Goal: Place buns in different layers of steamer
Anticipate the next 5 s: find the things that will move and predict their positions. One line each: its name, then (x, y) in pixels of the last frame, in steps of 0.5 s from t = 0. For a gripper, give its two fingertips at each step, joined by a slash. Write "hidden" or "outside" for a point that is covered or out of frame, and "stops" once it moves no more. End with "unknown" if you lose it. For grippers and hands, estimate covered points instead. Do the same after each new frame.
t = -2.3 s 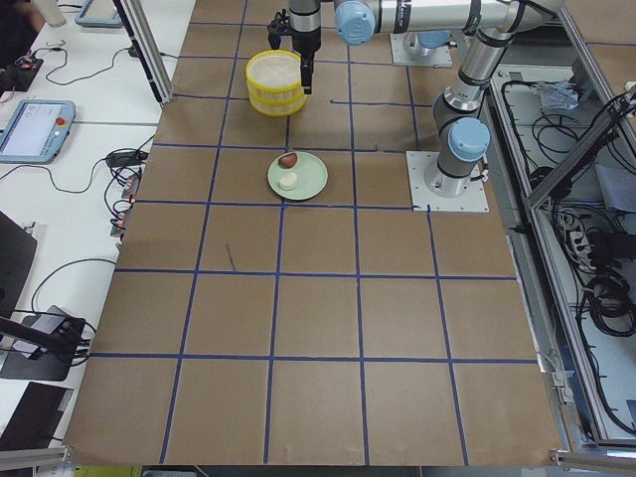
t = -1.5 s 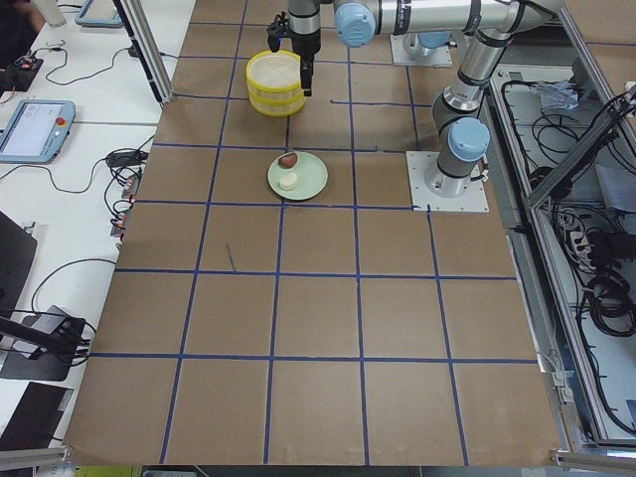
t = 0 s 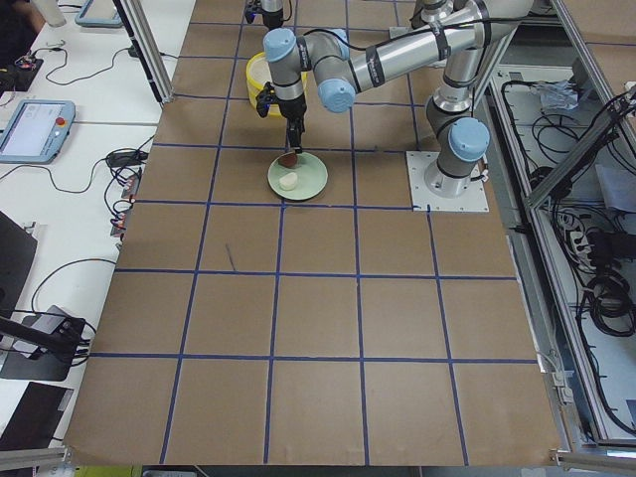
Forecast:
white bun: (288, 181) (288, 181) (288, 181) (288, 181) (288, 181) (287, 170) (283, 135) (279, 100) (270, 86) (263, 87) hidden
yellow steamer layer: (275, 76) (273, 73) (274, 68) (281, 56) (287, 45) (292, 37) hidden hidden hidden hidden hidden
robot's left gripper: (300, 153)/(302, 134) (296, 169)/(298, 149) (297, 178)/(298, 158) (295, 185)/(296, 165) (292, 188)/(293, 170) (292, 182)/(292, 178) (275, 142)/(276, 141) (279, 92)/(279, 91) (270, 87)/(269, 85) (268, 92)/(268, 78) (267, 105)/(270, 89)
robot's right gripper: (275, 62)/(278, 49) (277, 60)/(278, 58) (276, 52)/(276, 51) (277, 19)/(278, 18) (288, 19)/(288, 18) (292, 25)/(292, 24) (293, 26)/(293, 25) (293, 26)/(293, 25) (292, 24)/(292, 23) (292, 25)/(292, 23) (287, 20)/(287, 19)

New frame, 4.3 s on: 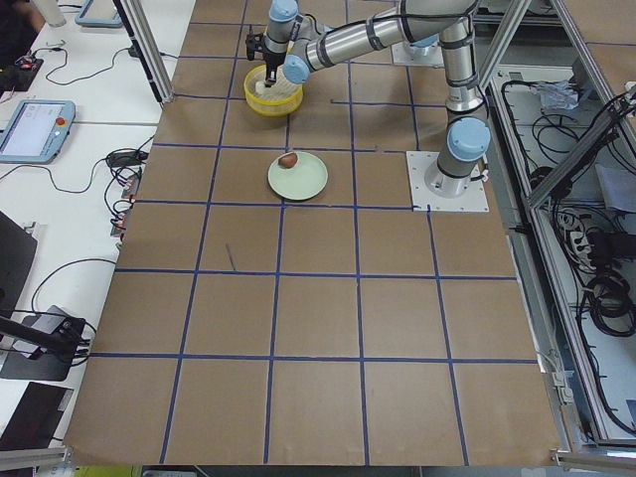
brown bun: (287, 160) (287, 160) (287, 160) (287, 160) (287, 160) (287, 160) (286, 160) (285, 157) (282, 126) (279, 95) (277, 76)
yellow steamer layer: hidden hidden hidden (263, 38) (264, 56) (265, 74) (268, 73) stops
robot's left gripper: (268, 90)/(268, 83) (266, 95)/(268, 77) (272, 129)/(275, 112) (282, 164)/(285, 146) (284, 171)/(287, 153) (285, 170)/(287, 153) (286, 167)/(287, 160) (282, 159)/(282, 158) (276, 119)/(276, 118) (278, 80)/(278, 79) (276, 78)/(276, 77)
robot's right gripper: (291, 24)/(292, 23) (291, 24)/(291, 23) (281, 14)/(282, 12) (274, 32)/(275, 32) (276, 55)/(277, 54) (279, 64)/(280, 63) (281, 63)/(281, 62) (284, 64)/(285, 62) stops

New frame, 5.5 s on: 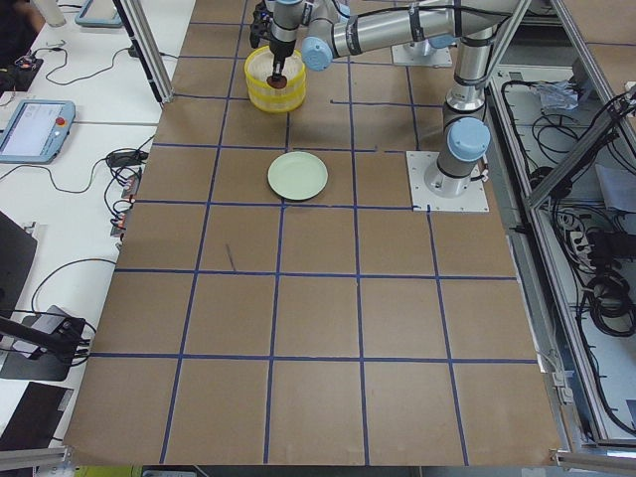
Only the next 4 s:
brown bun: (277, 81) (275, 82) (273, 68) (273, 64) (273, 72) stops
robot's left gripper: (276, 83)/(276, 82) (273, 83)/(273, 82) (272, 69)/(272, 68) (271, 59)/(271, 58) (271, 65)/(269, 49) (264, 84)/(266, 63) (278, 86)/(278, 65) (300, 85)/(298, 65) (305, 87)/(302, 68)
robot's right gripper: (290, 59)/(291, 57) (290, 62)/(293, 58) (280, 31)/(291, 20) outside outside outside outside stops

